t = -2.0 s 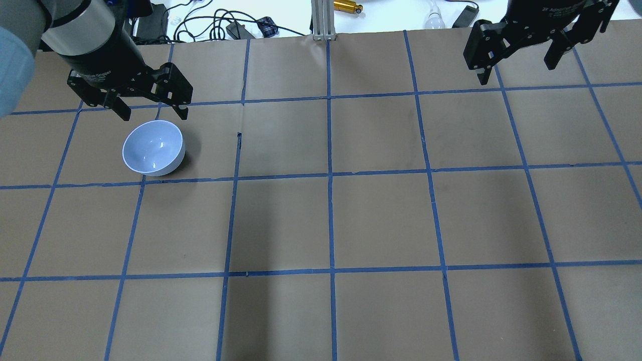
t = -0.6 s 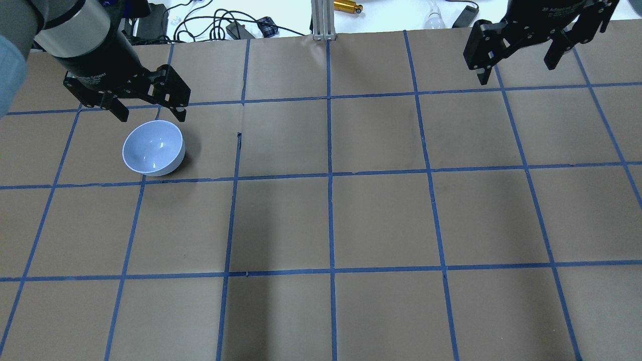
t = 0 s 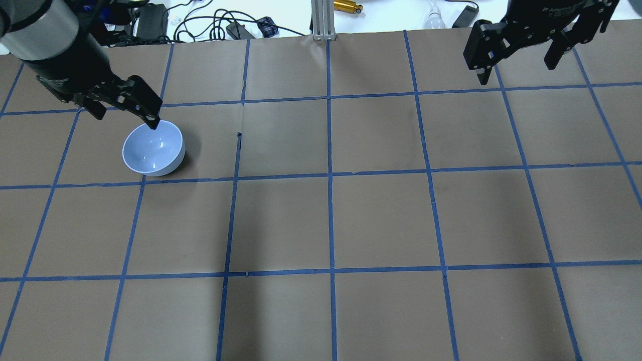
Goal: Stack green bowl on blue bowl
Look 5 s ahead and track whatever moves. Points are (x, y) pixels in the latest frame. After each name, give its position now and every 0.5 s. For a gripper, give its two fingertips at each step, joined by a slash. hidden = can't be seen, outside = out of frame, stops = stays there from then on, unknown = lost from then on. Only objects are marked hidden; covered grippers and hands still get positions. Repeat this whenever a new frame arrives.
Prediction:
left gripper: (100, 118)/(154, 127) (12, 139)/(48, 157) outside outside outside outside outside outside outside outside outside

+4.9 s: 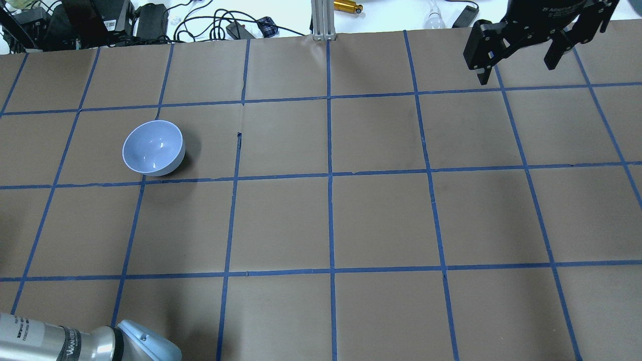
green bowl: hidden hidden hidden hidden hidden hidden (30, 107) (96, 90) (131, 104) (145, 124) (145, 133)
left gripper: outside outside outside outside outside outside (8, 125)/(19, 140) (77, 107)/(84, 123) (114, 120)/(121, 135) (131, 142)/(136, 155) (133, 150)/(138, 162)

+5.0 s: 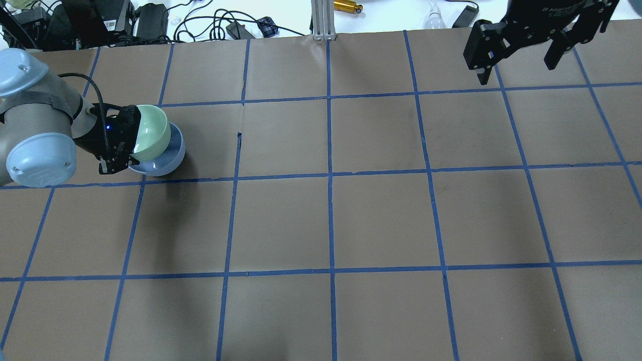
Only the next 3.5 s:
green bowl: (145, 133) (152, 147) stops
left gripper: (133, 150)/(138, 162) (140, 147)/(136, 173) (133, 109)/(132, 145) (152, 109)/(163, 129) (155, 105)/(182, 121) (145, 103)/(192, 120) (138, 113)/(191, 122) (131, 124)/(189, 124)

